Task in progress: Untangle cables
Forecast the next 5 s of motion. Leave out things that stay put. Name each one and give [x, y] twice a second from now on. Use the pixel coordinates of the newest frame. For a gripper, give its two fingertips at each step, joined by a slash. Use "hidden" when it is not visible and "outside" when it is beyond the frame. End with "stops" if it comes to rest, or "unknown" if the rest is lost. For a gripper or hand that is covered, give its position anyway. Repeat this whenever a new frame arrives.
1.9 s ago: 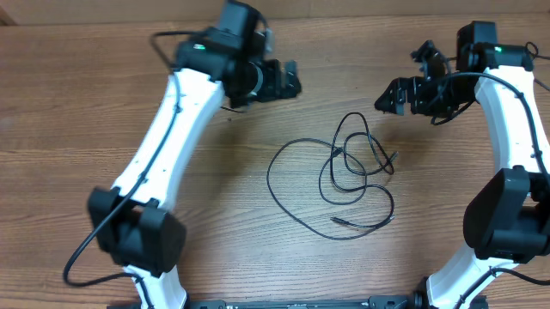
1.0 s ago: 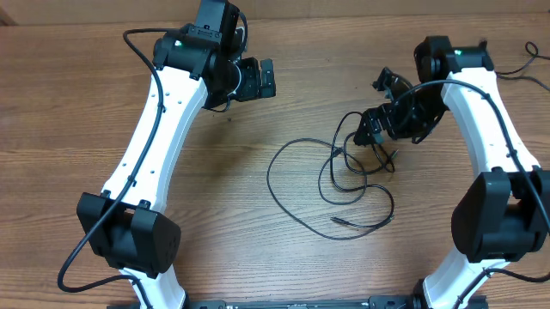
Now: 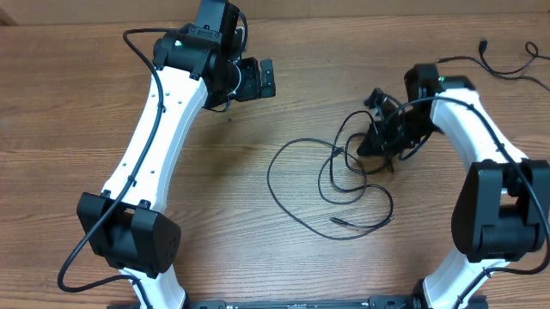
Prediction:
thick black cable: [363, 167] [371, 100] [371, 79] [381, 79] [419, 69] [456, 86] [465, 91] [480, 101] [485, 114] [491, 122] [493, 125]
thin black cable: [328, 186] [327, 176] [327, 170] stops
robot's right gripper: [360, 151]/[361, 151] [382, 50]/[382, 50] [399, 10]/[399, 10] outside outside [527, 5]/[527, 5] [517, 12]/[517, 12] outside outside outside outside

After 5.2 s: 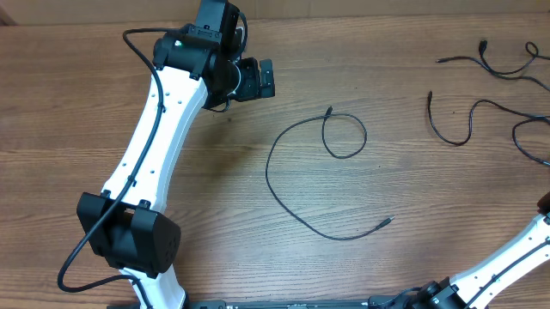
robot's right gripper: outside outside outside [502, 58]/[541, 78] [487, 110]/[527, 131] [489, 121]/[530, 144] [516, 100]/outside [481, 141]/[521, 166] [499, 158]/[535, 187] stops

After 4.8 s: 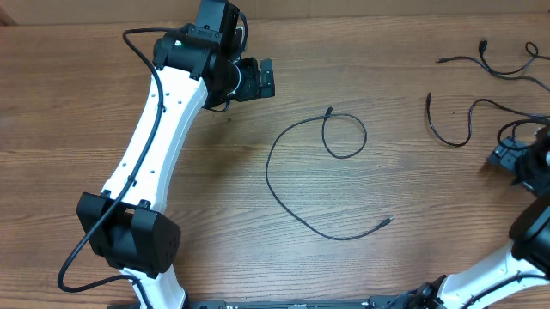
robot's right gripper: [495, 163]/[531, 188] [510, 152]/[544, 178] [527, 142]/outside [535, 130]/outside [533, 127]/outside [510, 127]/[542, 148] [495, 123]/[524, 143] [461, 93]/[497, 102] [389, 104]/[426, 95] [353, 126]/[385, 111] [318, 160]/[345, 143]

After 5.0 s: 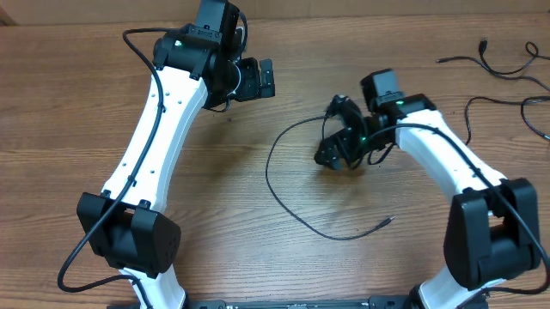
thin black cable: [327, 171] [327, 171] [327, 171] [325, 173] [323, 175] [332, 177] [331, 191] stops
robot's right gripper: [318, 160]/[345, 143] [322, 144]/[350, 120] [333, 139]/[360, 115] [337, 135]/[351, 122] [345, 132]/[345, 132] [365, 142]/[365, 142] [357, 170]/[359, 169] [336, 163]/[367, 151] [335, 154]/[364, 139] [331, 157]/[352, 143] [318, 155]/[336, 138]

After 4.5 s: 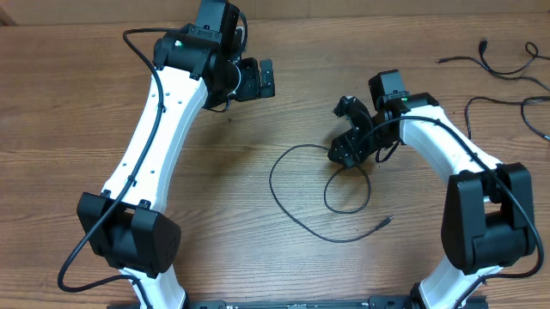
thin black cable: [330, 193] [330, 193] [330, 193] [330, 193] [330, 194] [333, 190] [337, 182] stops
robot's right gripper: [331, 157]/[352, 143] [318, 155]/[336, 138] [319, 153]/[330, 142] [324, 146]/[324, 146] [324, 148]/[324, 148] [344, 130]/[344, 130] [412, 119]/[412, 119] [401, 129]/[417, 129] [385, 137]/[401, 137] [360, 146]/[375, 145] [360, 148]/[373, 147]

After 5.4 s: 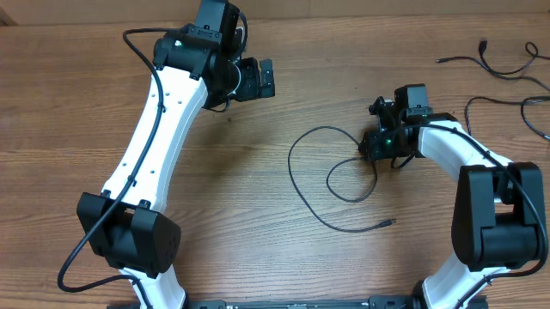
thin black cable: [339, 179] [339, 179] [338, 180] [336, 183] [340, 177] [353, 156] [403, 151] [459, 163] [477, 165] [483, 165] [490, 172]
robot's right gripper: [362, 150]/[374, 148] [364, 150]/[371, 149] [355, 154]/[361, 152] [357, 159]/[357, 159] [361, 151]/[361, 151] [386, 110]/[386, 110] [456, 100]/[456, 100] [536, 113]/[536, 113] outside outside outside

